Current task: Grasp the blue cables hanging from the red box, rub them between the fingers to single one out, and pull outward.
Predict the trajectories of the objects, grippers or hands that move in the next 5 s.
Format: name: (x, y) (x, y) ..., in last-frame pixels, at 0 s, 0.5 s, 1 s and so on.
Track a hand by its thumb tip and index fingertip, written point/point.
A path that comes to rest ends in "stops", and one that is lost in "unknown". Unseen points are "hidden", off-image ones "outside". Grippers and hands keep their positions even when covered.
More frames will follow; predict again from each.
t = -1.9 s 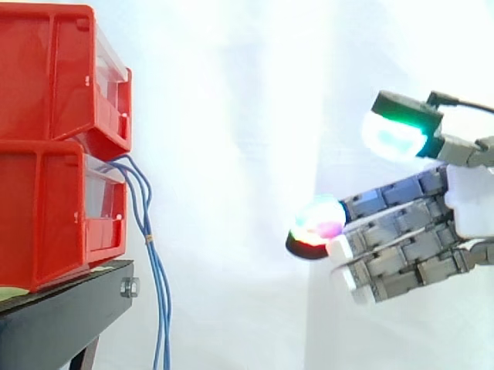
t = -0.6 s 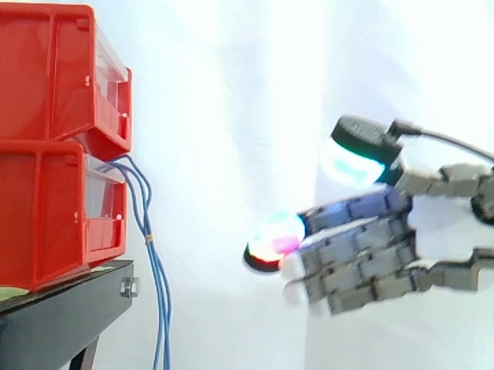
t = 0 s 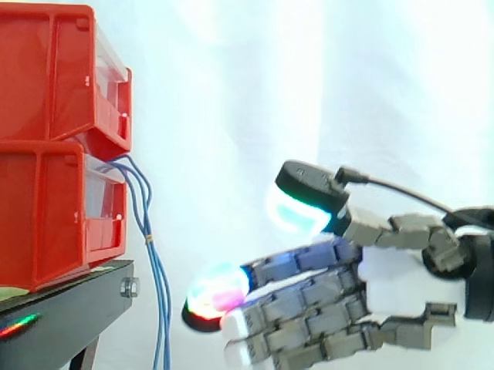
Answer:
blue cables: (152, 251) (152, 251) (152, 251) (152, 251) (161, 250) (173, 248) (173, 248) (169, 249) (164, 250) stops
five-fingered robot hand: (281, 210)/(210, 287) (263, 216)/(185, 295) (252, 224)/(169, 304) (214, 251)/(132, 333) (209, 230)/(129, 314) (205, 221)/(127, 306) (199, 215)/(122, 297) (199, 221)/(119, 301) (200, 229)/(117, 309) (202, 231)/(117, 311) (207, 216)/(121, 294)

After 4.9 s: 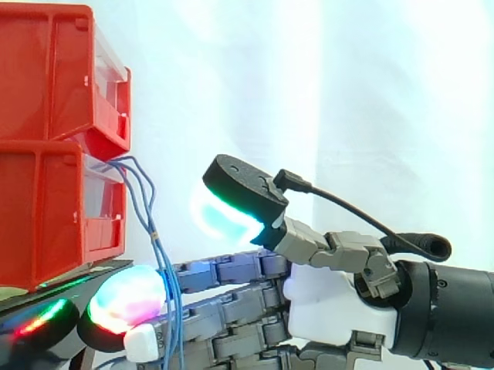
blue cables: (160, 249) (172, 243) (186, 240) (210, 239) (225, 222) (248, 201) (260, 183) (266, 184) (262, 213) (261, 207) (258, 202)
five-fingered robot hand: (205, 214)/(120, 291) (212, 225)/(121, 305) (217, 234)/(122, 317) (218, 231)/(129, 313) (244, 207)/(170, 294) (269, 177)/(216, 259) (265, 135)/(213, 211) (256, 119)/(202, 192) (241, 150)/(185, 229) (236, 146)/(190, 216) (233, 151)/(196, 203)

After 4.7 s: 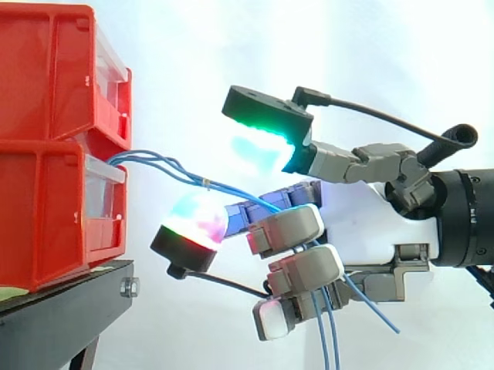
blue cables: (261, 205) (256, 199) (252, 193) (251, 189) (261, 192) (259, 187) (262, 182) (266, 181) (253, 173) (254, 168) (257, 172)
five-fingered robot hand: (234, 146)/(194, 210) (233, 155)/(198, 199) (232, 164)/(201, 188) (230, 169)/(204, 180) (227, 161)/(207, 181) (232, 156)/(209, 177) (230, 145)/(210, 173) (225, 143)/(212, 170) (228, 138)/(213, 161) (224, 124)/(211, 158) (224, 129)/(212, 161)

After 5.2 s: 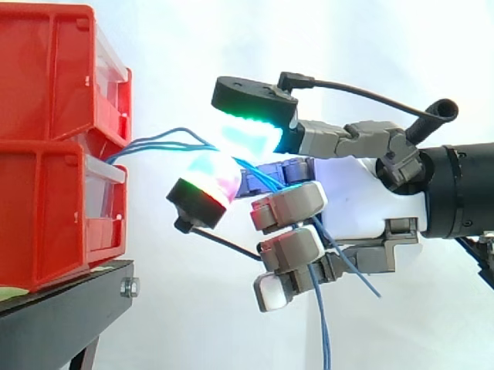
blue cables: (259, 175) (256, 170) (254, 166) (256, 182) (247, 194) (235, 204) (225, 210) (260, 225) (257, 223) (253, 222) (251, 219)
five-fingered robot hand: (224, 137)/(213, 164) (225, 125)/(211, 162) (226, 112)/(209, 160) (226, 143)/(213, 177) (247, 180)/(228, 204) (272, 216)/(245, 233) (259, 197)/(245, 240) (264, 220)/(246, 241) (281, 219)/(267, 251) (298, 217)/(288, 260) (310, 210)/(301, 261)

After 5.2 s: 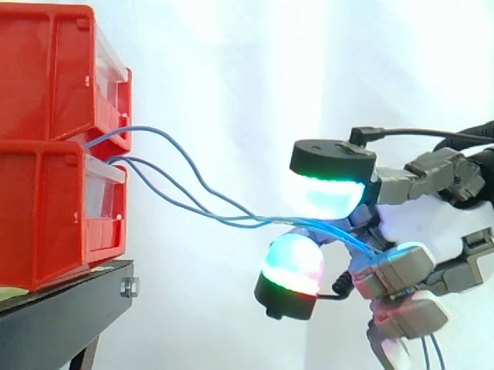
blue cables: (252, 216) (265, 195) (270, 189) (274, 197) (273, 198) (270, 194) (270, 191) (275, 191) (278, 191) stops
five-fingered robot hand: (306, 198)/(294, 249) (296, 180)/(276, 210) (312, 196)/(278, 201) (302, 172)/(277, 203) (286, 162)/(276, 202) (285, 157)/(275, 195) (292, 163)/(274, 189) (307, 184)/(274, 187) (306, 181)/(274, 186) (294, 163)/(273, 186) (295, 161)/(276, 186)

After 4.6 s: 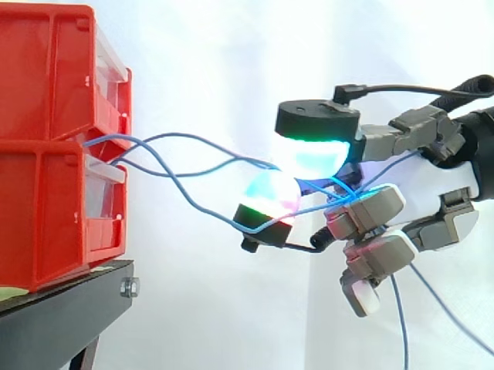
blue cables: (281, 190) (281, 189) (280, 188) (280, 187) (278, 183) (277, 180) (279, 180) (265, 180) (263, 179) (264, 180) (264, 186)
five-fingered robot hand: (292, 160)/(273, 186) (296, 162)/(276, 186) (299, 164)/(279, 185) (303, 166)/(283, 185) (299, 151)/(283, 178) (298, 140)/(283, 173) (303, 153)/(284, 174) (307, 140)/(283, 166) (296, 135)/(281, 163) (297, 145)/(281, 165) (313, 169)/(277, 174)

